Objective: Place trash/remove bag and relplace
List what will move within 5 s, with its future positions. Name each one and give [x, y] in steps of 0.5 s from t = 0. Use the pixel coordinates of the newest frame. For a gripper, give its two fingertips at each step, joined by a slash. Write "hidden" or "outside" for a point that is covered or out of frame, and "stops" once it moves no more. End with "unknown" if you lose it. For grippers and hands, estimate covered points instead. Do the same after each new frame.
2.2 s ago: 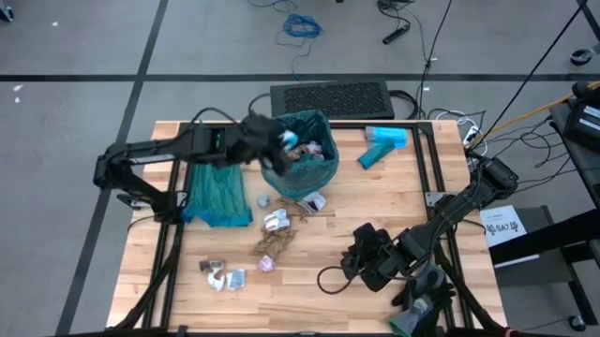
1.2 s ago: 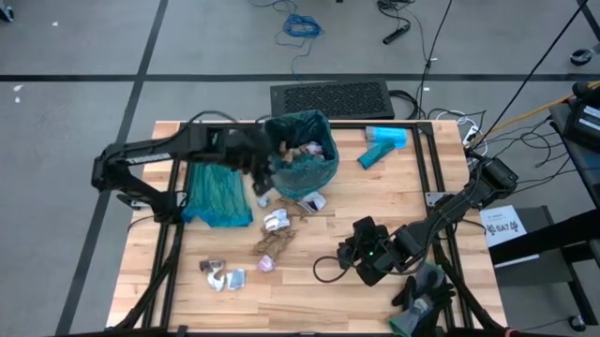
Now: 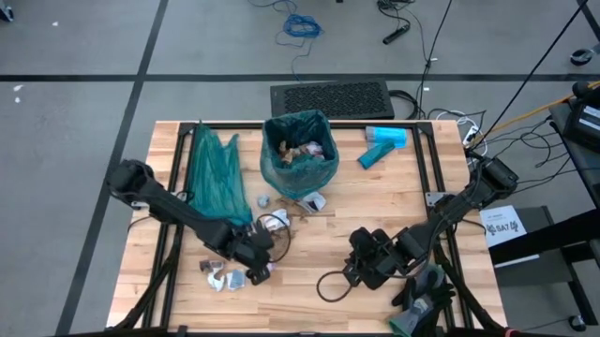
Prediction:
pink paper wad: [266, 264] hidden hidden [292, 195] [291, 142] stops
white and brown wrapper: [214, 274] [214, 274] [214, 274] [214, 274] [214, 274] [214, 274] [214, 274] [214, 274] [214, 275] [222, 282] [233, 282]
robot's left gripper: [264, 253]/[267, 262] [270, 262]/[273, 270] [293, 265]/[294, 265] [294, 181]/[294, 181] [286, 128]/[289, 132] [268, 146]/[272, 153] [241, 199]/[246, 206] [217, 245]/[224, 249] [215, 261]/[222, 263] [221, 271]/[223, 272] [235, 272]/[235, 272]
robot's right gripper: [345, 260]/[350, 255] [351, 270]/[355, 264] [349, 267]/[353, 261] [344, 260]/[349, 255] [340, 251]/[346, 247] [338, 245]/[343, 242] [338, 244]/[343, 240] [338, 248]/[343, 244] stops

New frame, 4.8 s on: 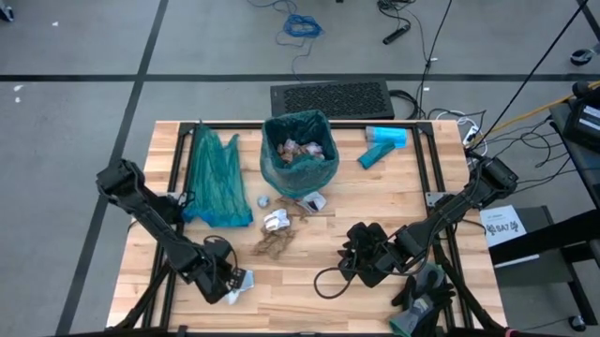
white and brown wrapper: [231, 288] [235, 271] hidden [279, 151] [293, 150] [300, 149] stops
robot's left gripper: [231, 273]/[231, 273] [245, 253]/[245, 253] [257, 187]/[257, 187] [280, 138]/[280, 138] [296, 137]/[297, 140] [283, 147]/[285, 152] [246, 186]/[248, 193] [239, 241]/[244, 246] [244, 271]/[251, 274] [253, 277]/[259, 279] [246, 278]/[253, 280]
robot's right gripper: [338, 250]/[343, 245] [338, 250]/[343, 245] [337, 251]/[341, 246] [333, 242]/[338, 238] [332, 238]/[337, 236] [329, 238]/[335, 236] [316, 240]/[321, 236] [318, 247]/[322, 242] [323, 263]/[327, 257] [331, 275]/[333, 268] [331, 273]/[333, 267]

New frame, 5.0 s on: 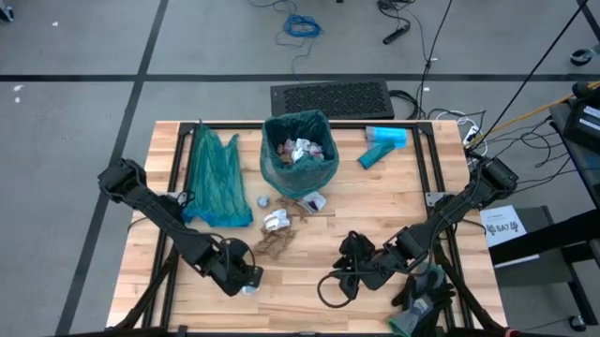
square silver wrapper: [248, 285] [249, 286] [262, 277] [271, 249] [278, 208] [285, 166] [287, 150] stops
robot's left gripper: [246, 278]/[253, 280] [246, 278]/[253, 280] [262, 285]/[263, 285] [277, 242]/[277, 242] [276, 163]/[276, 163] [283, 141]/[285, 146] [269, 143]/[271, 150] [231, 185]/[234, 192] [223, 207]/[226, 211] stops
robot's right gripper: [331, 273]/[333, 267] [330, 272]/[333, 265] [330, 272]/[333, 265] [327, 264]/[330, 258] [316, 241]/[321, 237] [309, 224]/[314, 222] [304, 230]/[309, 228] [298, 236]/[302, 233] [286, 221]/[289, 216] [270, 229]/[272, 221] [269, 233]/[271, 218]

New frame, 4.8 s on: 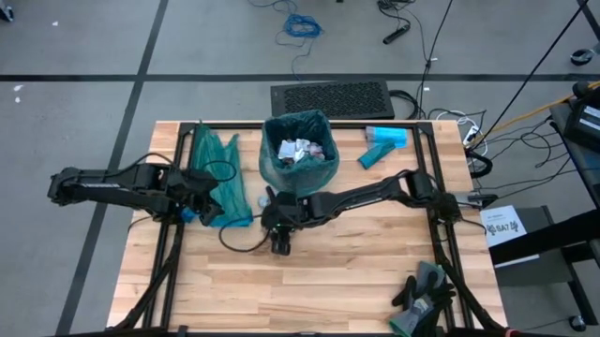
crumpled white paper: hidden hidden hidden hidden hidden hidden hidden [287, 157] [291, 158] [295, 159] [299, 159]
robot's left gripper: [222, 208]/[225, 213] [222, 209]/[225, 214] [222, 209]/[225, 214] [224, 208]/[227, 213] [227, 206]/[230, 211] [228, 205]/[231, 210] [229, 205]/[231, 210] [230, 204]/[232, 210] [242, 199]/[244, 205] [257, 201]/[261, 207] [260, 194]/[264, 200]
robot's right gripper: [269, 234]/[271, 221] [274, 223]/[275, 209] [283, 222]/[283, 221] [301, 238]/[301, 238] [306, 212]/[306, 212] [287, 153]/[287, 153] [295, 137]/[298, 135] [295, 164]/[300, 158] [300, 202]/[305, 195] [339, 222]/[346, 216] [348, 233]/[356, 227]

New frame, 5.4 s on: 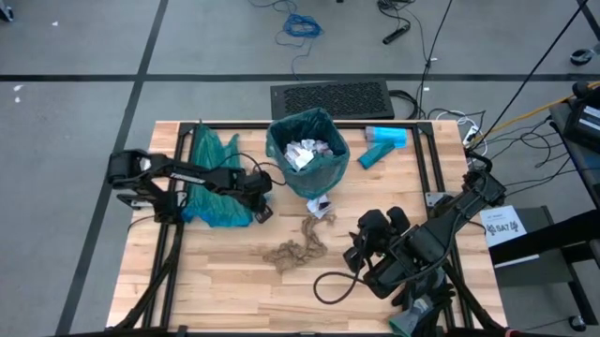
gray-blue paper ball: [266, 196] [269, 195] [269, 194] [269, 194] [269, 194] [269, 194] hidden [271, 196] [283, 149] [290, 137] [296, 134]
robot's left gripper: [264, 206]/[264, 206] [273, 203]/[273, 203] [270, 198]/[270, 199] [268, 191]/[272, 200] [265, 193]/[269, 202] [268, 188]/[272, 196] [271, 198]/[272, 200] [272, 206]/[272, 208] [285, 155]/[286, 157] [302, 135]/[307, 143] [297, 130]/[303, 139]
robot's right gripper: [351, 231]/[359, 225] [364, 227]/[371, 222] [361, 251]/[367, 248] [353, 255]/[359, 252] [352, 256]/[358, 253] [351, 257]/[356, 255] [348, 253]/[354, 251] [346, 249]/[352, 246] [343, 246]/[348, 243] stops

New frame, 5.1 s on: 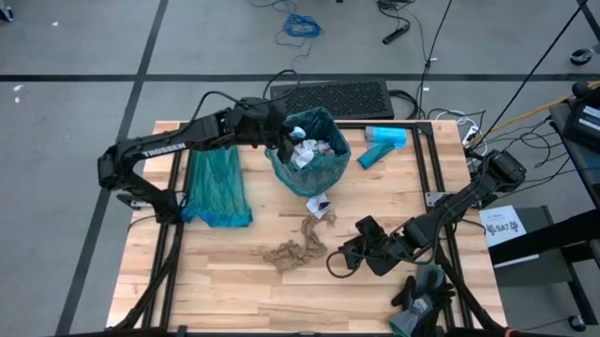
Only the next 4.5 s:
gray-blue paper ball: [297, 133] hidden [286, 147] stops
brown twine bundle: [298, 249] [298, 249] [298, 249] [298, 249] hidden hidden hidden hidden [280, 168] [291, 144]
robot's left gripper: [296, 130]/[303, 138] [293, 127]/[301, 136] [274, 182]/[279, 195] [258, 227]/[264, 238] [241, 243]/[249, 252] [232, 256]/[240, 264] [227, 253]/[236, 260] [227, 244]/[237, 252] [246, 234]/[254, 245] [258, 221]/[264, 233]
robot's right gripper: [339, 247]/[344, 244] [337, 249]/[342, 246] [335, 246]/[339, 243] [307, 250]/[310, 244] [291, 256]/[292, 247] [292, 264]/[292, 256] [290, 256]/[290, 254] [282, 245]/[282, 245] [284, 183]/[284, 183] [307, 137]/[308, 136]

